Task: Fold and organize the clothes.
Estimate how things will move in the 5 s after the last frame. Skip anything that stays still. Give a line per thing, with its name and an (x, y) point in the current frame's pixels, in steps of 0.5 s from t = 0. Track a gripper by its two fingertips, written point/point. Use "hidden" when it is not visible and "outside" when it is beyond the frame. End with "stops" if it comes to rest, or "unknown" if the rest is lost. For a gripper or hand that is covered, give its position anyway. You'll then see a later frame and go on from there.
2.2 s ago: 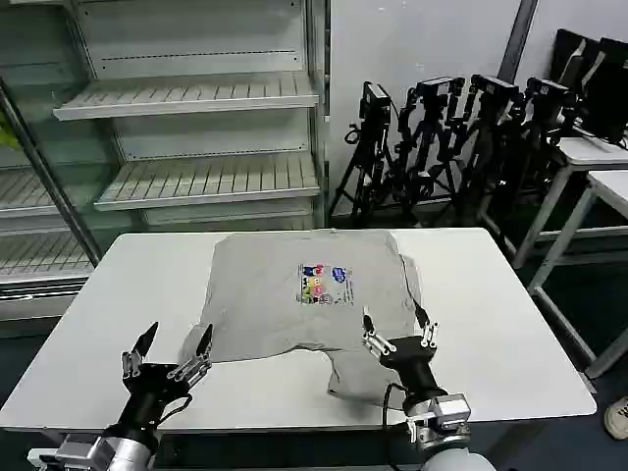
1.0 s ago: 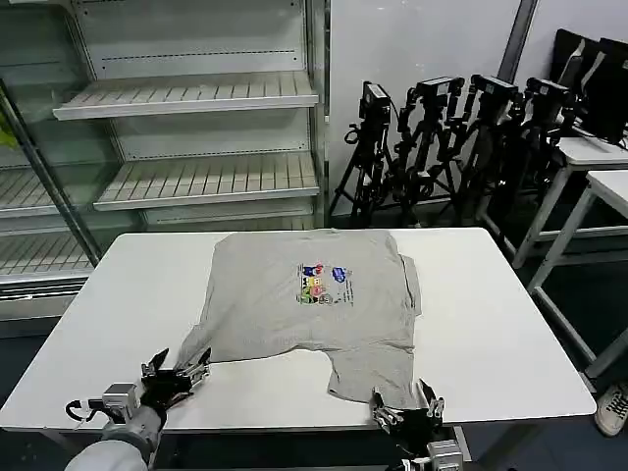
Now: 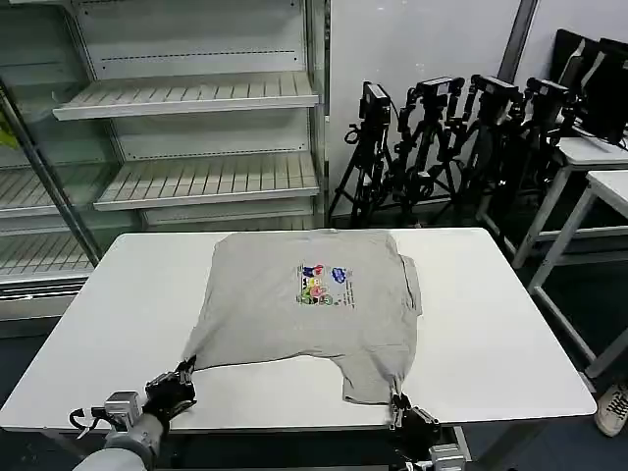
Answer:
grey printed T-shirt: (312, 304) (309, 314) (303, 316) (301, 307) (302, 298) (303, 295) (303, 295) (303, 295) (304, 295) (306, 297) (311, 312)
robot's left gripper: (195, 356)/(196, 356) (185, 365)/(186, 365) (165, 366)/(166, 366) (173, 341)/(174, 341) (182, 321)/(183, 321) (173, 314)/(208, 315) (169, 317)/(205, 318) (173, 332)/(208, 331) (193, 333)/(194, 333) (194, 339)/(195, 339) (195, 348)/(196, 348)
robot's right gripper: (395, 385)/(395, 385) (403, 394)/(403, 394) (407, 369)/(407, 369) (392, 327)/(392, 327) (381, 292)/(381, 292) (356, 282)/(389, 274) (365, 283)/(398, 275) (378, 311)/(411, 304) (393, 325)/(393, 325) (394, 329)/(394, 329) (404, 340)/(404, 340)

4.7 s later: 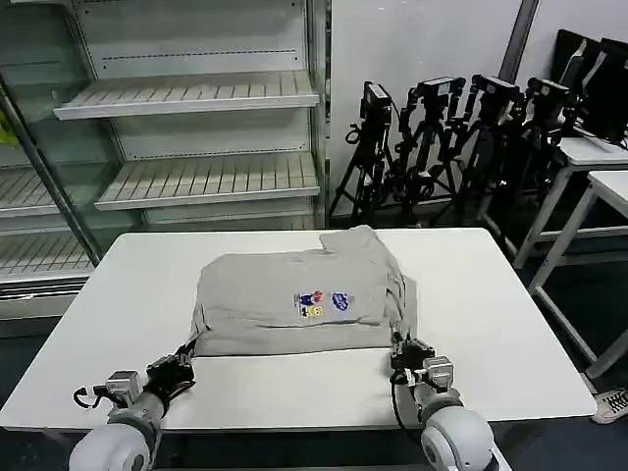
grey printed T-shirt: (308, 298) (313, 321) (314, 337) (314, 340) (314, 340) (314, 340) (314, 340) (312, 337) stops
robot's left gripper: (194, 341)/(195, 341) (192, 360)/(193, 360) (162, 389)/(201, 386) (135, 357)/(177, 353) (151, 310)/(188, 309) (179, 288)/(212, 288) (196, 284)/(227, 285) (219, 292)/(220, 292) (218, 292)/(220, 292) (213, 278)/(214, 278) (208, 284)/(209, 284)
robot's right gripper: (397, 331)/(397, 331) (411, 350)/(411, 350) (400, 365)/(438, 356) (397, 331)/(435, 323) (381, 283)/(414, 277) (374, 250)/(404, 245) (370, 250)/(397, 246) (379, 256)/(379, 256) (380, 258)/(380, 258) (380, 240)/(380, 240) (392, 234)/(392, 234)

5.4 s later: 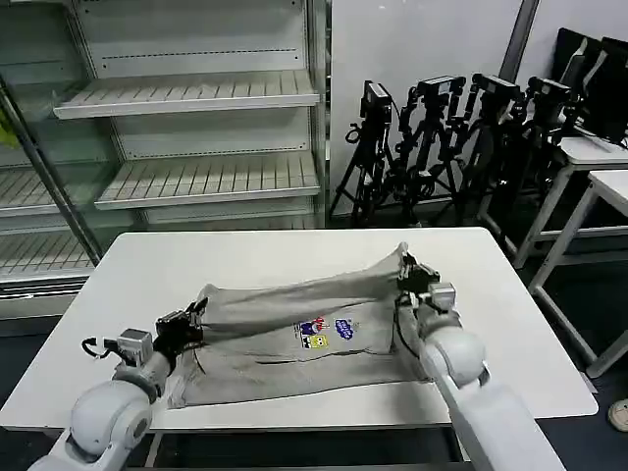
grey printed T-shirt: (312, 335) (314, 350) (315, 354) (315, 354) (316, 354) (318, 353) (316, 354) (296, 355) (282, 352) (268, 350) (258, 349)
robot's left gripper: (206, 298)/(207, 299) (201, 323)/(218, 327) (183, 334)/(218, 340) (177, 339)/(213, 337) (198, 351)/(231, 343) (217, 352)/(219, 352) (215, 351)/(217, 351) (177, 339)/(179, 338) (98, 322)/(99, 321) (149, 309)/(150, 308) (238, 307)/(239, 306)
robot's right gripper: (405, 253)/(405, 253) (404, 295)/(404, 295) (388, 314)/(422, 306) (392, 324)/(429, 318) (397, 335)/(434, 328) (394, 339)/(432, 333) (393, 338)/(431, 332) (392, 336)/(430, 330) (391, 337)/(429, 331) (396, 341)/(435, 336) (404, 345)/(443, 340)

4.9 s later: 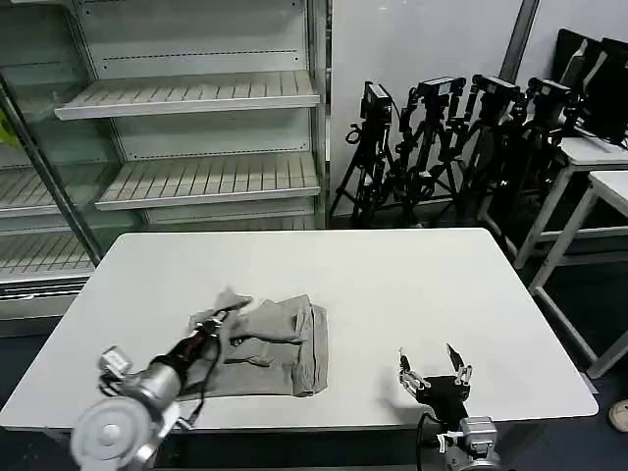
grey printed T-shirt: (257, 348) (261, 351) (261, 351) (261, 351) (261, 351) (261, 351) (260, 350) (250, 347) (206, 338) (161, 328) (204, 327)
robot's left gripper: (223, 306)/(224, 305) (266, 319)/(284, 301) (259, 310)/(279, 294) (194, 332)/(217, 316) (195, 351)/(216, 335) (227, 346)/(228, 345) (228, 345)/(228, 344) (215, 334)/(216, 333) (136, 326)/(136, 324) (84, 274)/(85, 273) (231, 317)/(233, 317)
robot's right gripper: (402, 345)/(441, 340) (402, 345)/(441, 341) (396, 346)/(435, 341) (389, 345)/(427, 339) (394, 345)/(432, 340) (397, 344)/(435, 339) (398, 344)/(437, 339) (398, 345)/(438, 340) (393, 340)/(432, 334) (386, 335)/(426, 330) (390, 340)/(431, 336)

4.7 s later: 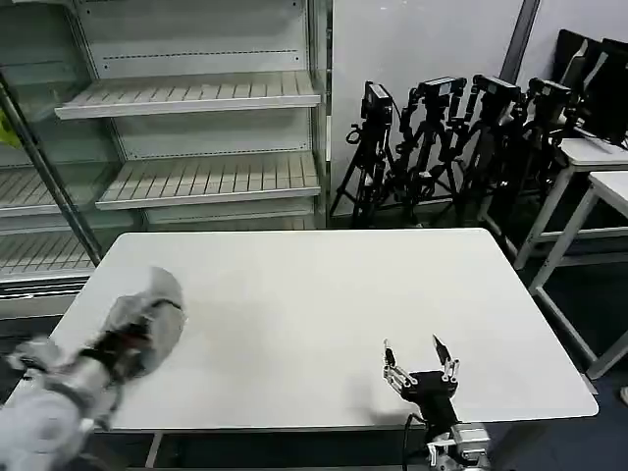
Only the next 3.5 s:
grey printed T-shirt: (143, 324) (245, 329) (273, 323) (284, 328) stops
robot's left gripper: (140, 291)/(141, 290) (279, 322)/(280, 322) (306, 295)/(337, 298) (280, 282)/(315, 286) (202, 295)/(245, 296) (183, 306)/(230, 308) (177, 310)/(226, 312) (178, 308)/(227, 310)
robot's right gripper: (386, 336)/(426, 331) (390, 344)/(432, 340) (393, 339)/(435, 335) (390, 329)/(433, 323) (387, 326)/(431, 320) (387, 325)/(431, 319) (385, 322)/(429, 317) (383, 318)/(427, 313)

